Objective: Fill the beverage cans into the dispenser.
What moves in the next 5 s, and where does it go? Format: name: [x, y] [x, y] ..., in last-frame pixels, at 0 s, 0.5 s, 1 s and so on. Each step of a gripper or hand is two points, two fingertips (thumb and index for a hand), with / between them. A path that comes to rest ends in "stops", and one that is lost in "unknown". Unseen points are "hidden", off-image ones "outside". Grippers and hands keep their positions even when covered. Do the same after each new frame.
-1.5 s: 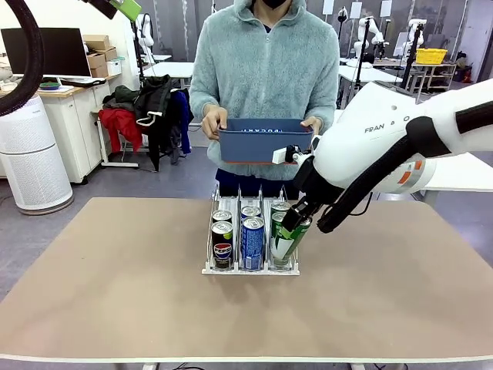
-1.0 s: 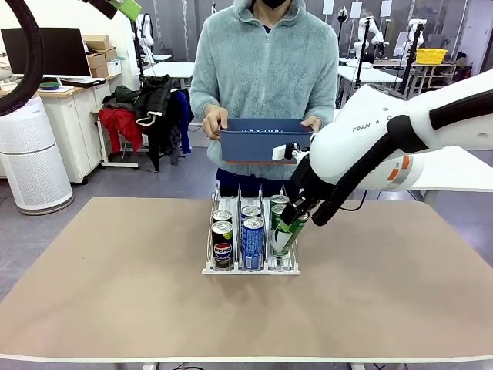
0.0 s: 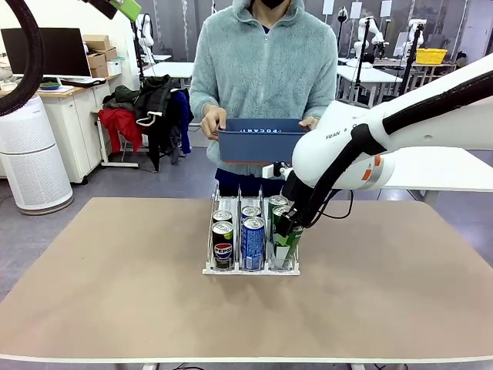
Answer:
robot's right gripper: [295, 231]/[282, 240] [299, 223]/[280, 235] [300, 213]/[279, 225] [300, 213]/[279, 225] [300, 213]/[279, 225] [309, 173]/[286, 184] [337, 111]/[312, 118] [368, 57]/[340, 60] [376, 44]/[349, 44] [377, 45]/[355, 43] [401, 32]/[382, 29]

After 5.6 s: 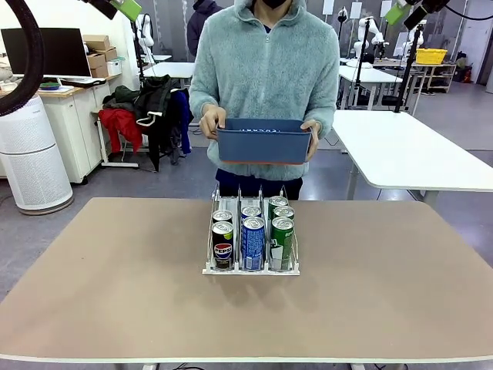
blue Pocari Sweat can: [258, 134] hidden [246, 75] [197, 58] [160, 85] [166, 87] [172, 89] [174, 92] stops
blue plastic bin: [263, 141] [263, 139] [262, 135] [261, 133] [265, 133] [268, 134] [271, 135] stops
hand on the left: [222, 127]/[215, 134] [246, 121]/[241, 129] [245, 92]/[249, 99] [202, 69]/[205, 79] [181, 89]/[151, 100] [186, 90]/[157, 101] [191, 91]/[163, 103] [194, 92]/[166, 105] stops
hand on the right: [301, 126]/[311, 142] [301, 123]/[312, 140] [300, 120]/[311, 139] [299, 119]/[310, 138] [302, 117]/[313, 137] [305, 119]/[316, 139] [309, 120]/[318, 140] [311, 122]/[321, 141] stops
robot's left gripper: [137, 16]/[117, 14] [137, 16]/[117, 14] [137, 16]/[117, 14] [137, 16]/[117, 14] [137, 16]/[117, 14] [137, 16]/[117, 14] [137, 16]/[117, 14] [137, 16]/[117, 14] [137, 16]/[117, 14] [137, 16]/[117, 15] [139, 40]/[120, 35]

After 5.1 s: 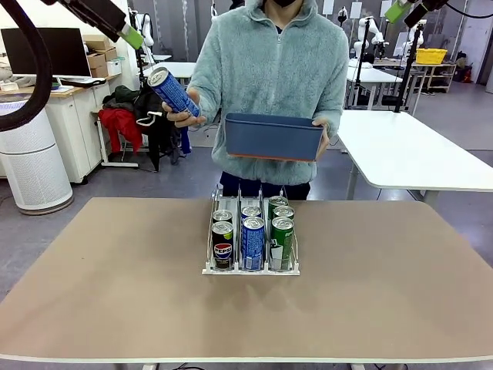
robot's left gripper: [139, 47]/[120, 40] [142, 65]/[123, 56] [144, 64]/[124, 55] [160, 75]/[140, 66] [166, 77]/[146, 67] [171, 86]/[151, 76] [176, 94]/[156, 84] [176, 93]/[162, 87] stops

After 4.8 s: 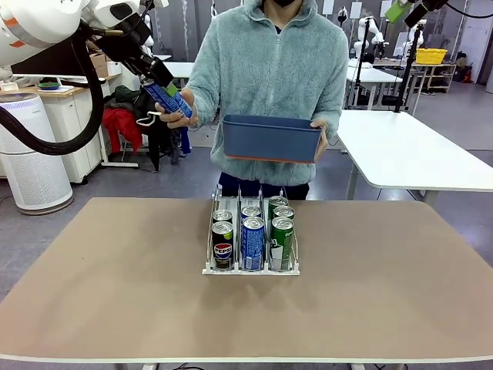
blue Pocari Sweat can: [166, 97] [167, 98] [167, 98] [167, 99] [167, 100] [167, 100] [167, 100] [175, 103] [197, 118] [224, 146] [226, 146]
hand on the left: [186, 92]/[159, 106] [186, 93]/[159, 107] [186, 94]/[159, 108] [187, 89]/[151, 111] [183, 92]/[139, 120] [195, 110]/[171, 136] [226, 111]/[220, 142] [230, 111]/[223, 139] stops
robot's left gripper: [173, 93]/[160, 87] [173, 93]/[160, 87] [173, 93]/[160, 87] [173, 93]/[160, 87] [173, 94]/[160, 88] [173, 94]/[160, 88] [173, 94]/[160, 88] [176, 96]/[163, 90] [207, 110]/[192, 102] [233, 142]/[218, 132] [235, 144]/[219, 134]

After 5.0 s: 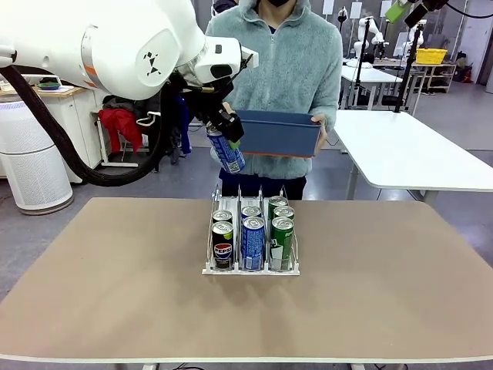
blue Pocari Sweat can: [226, 146] [248, 166] [272, 201] [267, 229] [260, 237] [253, 241] [249, 242] [250, 239] [251, 236] [252, 239] [253, 242]
blue Pocari Sweat can: [253, 244] [253, 244] [253, 244] [253, 244] [253, 243] [253, 243] [253, 240] [253, 234] [253, 228] stops
robot's left gripper: [235, 144]/[219, 134] [254, 160]/[238, 147] [287, 200]/[270, 185] [281, 232]/[266, 215] [266, 237]/[251, 222] [264, 240]/[249, 224] [259, 240]/[245, 225] [258, 235]/[244, 220] [262, 230]/[248, 217] [264, 237]/[251, 224] [265, 239]/[251, 228]

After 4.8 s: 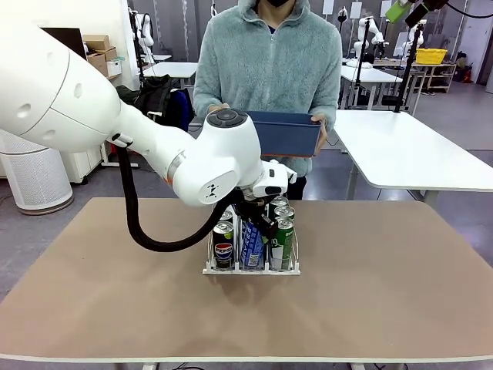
hand on the left: [233, 112]/[225, 139] [234, 113]/[226, 139] [234, 113]/[226, 139] outside outside outside outside [238, 104]/[231, 115] [254, 112]/[249, 120] [259, 104]/[260, 111] [257, 85]/[267, 92]
robot's left gripper: [265, 238]/[251, 226] [264, 239]/[250, 228] [266, 240]/[248, 227] [268, 234]/[245, 217] [267, 221]/[241, 203] [267, 224]/[242, 206] [275, 210]/[249, 193] [229, 134]/[205, 119] [188, 66]/[170, 51] [165, 11]/outside [166, 6]/outside

